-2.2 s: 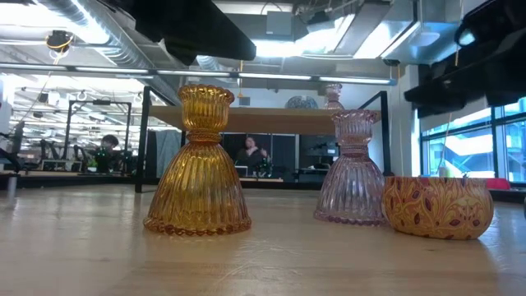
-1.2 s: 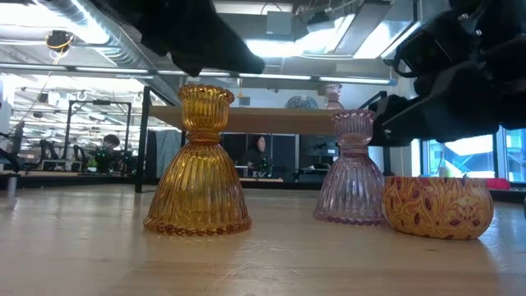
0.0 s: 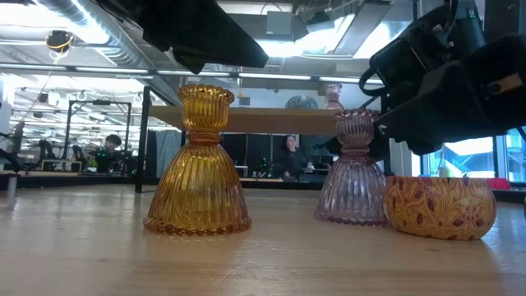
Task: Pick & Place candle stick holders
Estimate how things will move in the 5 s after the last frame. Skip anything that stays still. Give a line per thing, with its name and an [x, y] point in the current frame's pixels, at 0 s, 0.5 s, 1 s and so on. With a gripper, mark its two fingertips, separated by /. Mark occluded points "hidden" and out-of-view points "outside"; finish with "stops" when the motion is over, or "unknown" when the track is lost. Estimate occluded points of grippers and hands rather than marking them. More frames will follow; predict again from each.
pink glass candlestick holder: [355, 168] [346, 168] [342, 169] [341, 169] [341, 165] [337, 161] [358, 142] [356, 95] [353, 48] [348, 71] [343, 84]
robot's right gripper: [370, 133]/[326, 151] [322, 143]/[298, 158] [316, 179]/[298, 187] [310, 172]/[292, 183] [304, 167]/[292, 175] [299, 159]/[290, 166] [315, 130]/[306, 139] [328, 61]/[324, 67] [327, 36]/[327, 41] [322, 66]/[324, 69] [315, 79]/[316, 82]

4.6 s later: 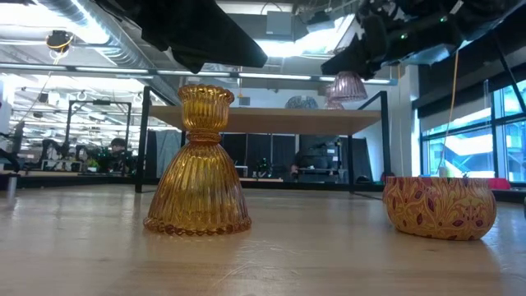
pink glass candlestick holder: [348, 76] [342, 86] stops
blue patterned candle tin: [302, 106] [302, 106] [302, 106] [302, 106] [302, 106] [302, 106] [302, 106] [302, 106] [306, 107] [311, 108] [314, 108]
robot's left gripper: [264, 60]/[264, 60] [264, 61]/[264, 61] [264, 61]/[264, 61] [264, 61]/[264, 61] [264, 61]/[264, 61] [262, 52]/[262, 52] [267, 81]/[267, 81] [269, 104]/[269, 104] [287, 113]/[287, 113] [296, 104]/[296, 104] [296, 113]/[296, 113]
robot's right gripper: [320, 70]/[322, 73] [315, 79]/[316, 82] [317, 85]/[319, 88] [315, 79]/[318, 85] [310, 54]/[315, 63] outside outside/[384, 20] [395, 68]/[395, 69] [393, 76]/[393, 76] stops

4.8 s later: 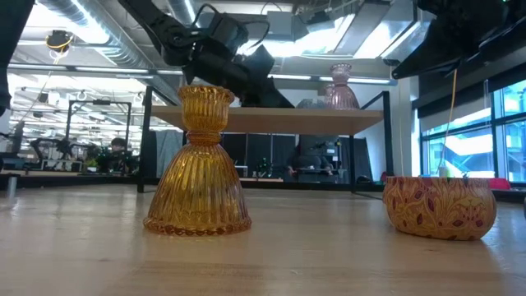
blue patterned candle tin: [311, 108] [319, 109] [326, 110] [327, 110] [328, 110] [328, 110] [329, 111] [330, 111] hidden hidden hidden
robot's left gripper: [294, 109]/[294, 109] [308, 113]/[308, 113] [311, 110]/[311, 110] [309, 109]/[309, 109] [313, 106]/[313, 106] [313, 106]/[313, 106] [312, 106]/[312, 106] [317, 111]/[317, 111] [319, 107]/[319, 107] [320, 105]/[320, 105] [322, 102]/[322, 102]

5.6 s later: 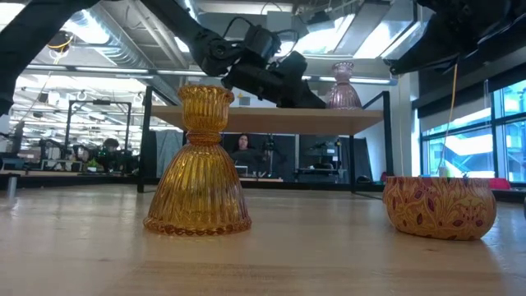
robot's left gripper: [329, 108]/[329, 108] [320, 117]/[320, 117] [315, 108]/[315, 108] [320, 98]/[320, 98] [327, 88]/[327, 88] [330, 87]/[330, 87] [324, 94]/[324, 94] [328, 88]/[328, 88] [330, 95]/[330, 95] [333, 99]/[333, 99] [334, 103]/[334, 103]

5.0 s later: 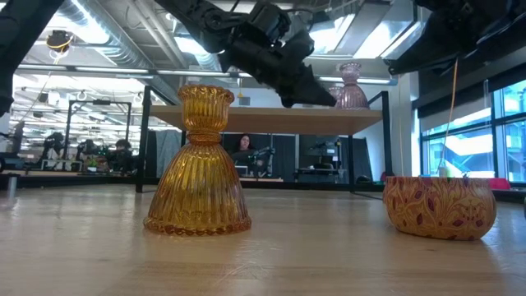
orange patterned candle tin: [440, 208] [440, 208] [440, 208] [440, 208] [440, 208] [440, 208] [440, 208] [403, 206] [366, 203] [352, 202] [345, 202]
blue patterned candle tin: hidden hidden hidden hidden hidden hidden hidden hidden [458, 211] [458, 211] [400, 220]
robot's left gripper: [334, 103]/[334, 103] [308, 75]/[308, 75] outside outside outside outside outside outside outside outside outside
robot's right gripper: [391, 72]/[390, 72] [395, 69]/[395, 69] [494, 0]/[494, 1] outside outside outside outside outside outside [500, 220]/[486, 216] [451, 245]/[431, 244]

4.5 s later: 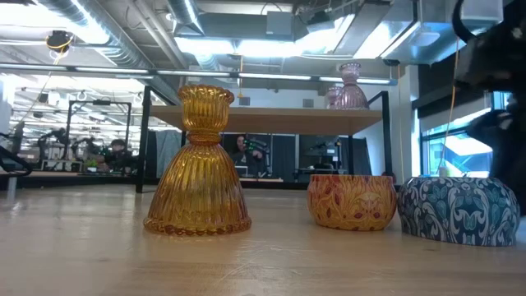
orange patterned candle tin: [352, 202] [345, 202] [343, 201] [343, 201] [343, 201] hidden hidden hidden hidden [343, 201] [340, 185]
blue patterned candle tin: [458, 211] [400, 220] [357, 224] [371, 231] [418, 243] [364, 239] [348, 238] [325, 240] [300, 243] [254, 192] [230, 176]
robot's left gripper: outside outside [131, 83]/[130, 83] [89, 119]/[89, 119] [115, 105]/[115, 104] [114, 112]/[114, 112] [136, 140]/[123, 135] [228, 187]/[210, 197] [215, 209]/[192, 242] [234, 242]/outside [216, 259]/outside
robot's right gripper: [500, 220]/[486, 216] [451, 245]/[431, 244] [399, 181]/[383, 189] [351, 165]/[334, 179] [484, 176]/[441, 187] [384, 127]/[360, 146] outside [503, 189]/[434, 186] [402, 278]/[360, 255] [353, 242]/[326, 232] [309, 211]/[291, 214]

